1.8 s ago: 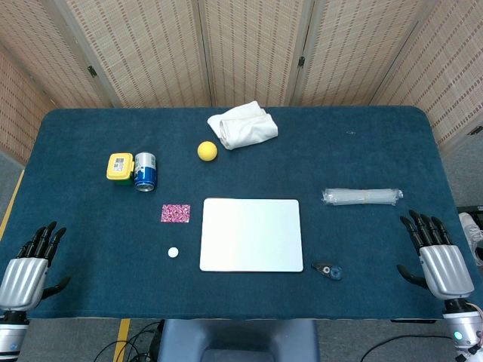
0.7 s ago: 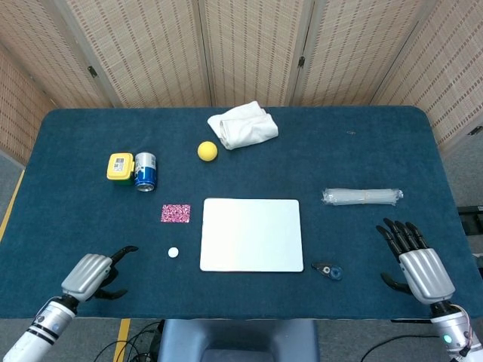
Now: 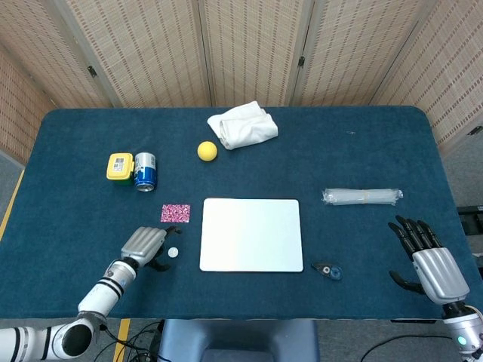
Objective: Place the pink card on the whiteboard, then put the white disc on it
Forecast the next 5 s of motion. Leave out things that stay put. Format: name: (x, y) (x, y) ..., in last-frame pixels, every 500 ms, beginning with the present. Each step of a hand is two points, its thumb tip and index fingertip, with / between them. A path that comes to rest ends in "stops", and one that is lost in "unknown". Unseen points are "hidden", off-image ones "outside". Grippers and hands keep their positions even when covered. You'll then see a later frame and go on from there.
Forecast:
pink patterned card: (175, 213) (175, 213) (175, 213) (175, 213) (175, 214) (176, 215) (184, 219) (213, 230) (244, 237) (250, 232) (246, 229)
left robot hand: (169, 266)/(181, 232) (174, 249)/(184, 215) (175, 233)/(185, 205) (176, 227)/(182, 204) (176, 225)/(180, 205) (177, 225)/(181, 206) (185, 229)/(189, 210) (212, 241)/(217, 221) (242, 247)/(247, 227) (249, 243)/(255, 222) (241, 241)/(249, 217)
right robot hand: (390, 271)/(389, 223) (389, 271)/(388, 223) (393, 268)/(393, 220) (395, 266)/(397, 217) (396, 265)/(397, 217) (395, 265)/(397, 217) (394, 267)/(395, 218) (401, 265)/(404, 215) (420, 263)/(429, 211) (429, 262)/(440, 210) (423, 263)/(433, 212)

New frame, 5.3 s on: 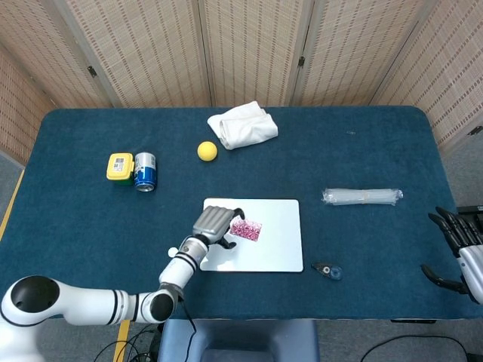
small white disc: (173, 252) (173, 252) (173, 252) (173, 252) (173, 252) (174, 252) (184, 249) (213, 245) (236, 245) (250, 236) (255, 234)
left robot hand: (235, 244)/(244, 219) (185, 256)/(190, 233) (175, 260)/(177, 241) (174, 260)/(175, 243) (174, 260)/(174, 244) (177, 259)/(175, 245) (186, 257)/(185, 243) (216, 252)/(214, 239) (238, 252)/(238, 238) (251, 243)/(251, 230) (256, 240)/(256, 227)
right robot hand: (422, 265)/(429, 214) (410, 272)/(413, 222) (407, 276)/(409, 225) (405, 276)/(406, 226) (405, 274)/(406, 224) (405, 272)/(407, 222) (405, 271)/(408, 221) (409, 270)/(412, 220) (413, 269)/(417, 219) (413, 265)/(416, 214) (416, 261)/(421, 210)

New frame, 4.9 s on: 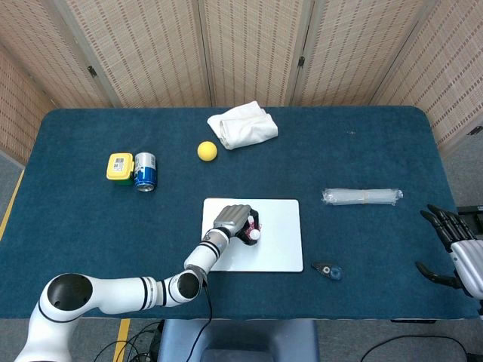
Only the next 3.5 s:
left robot hand: (256, 241)/(257, 228) (255, 238)/(257, 223) (253, 241)/(258, 222) (220, 257)/(229, 228) (122, 278)/(123, 232) (41, 284)/(26, 234) (39, 285)/(25, 235) (47, 287)/(37, 236)
right robot hand: (416, 262)/(421, 211) (417, 260)/(422, 209) (414, 263)/(417, 212) (406, 269)/(406, 220) (396, 273)/(398, 226) (385, 270)/(392, 226) (386, 268)/(392, 224) (392, 270)/(397, 225)

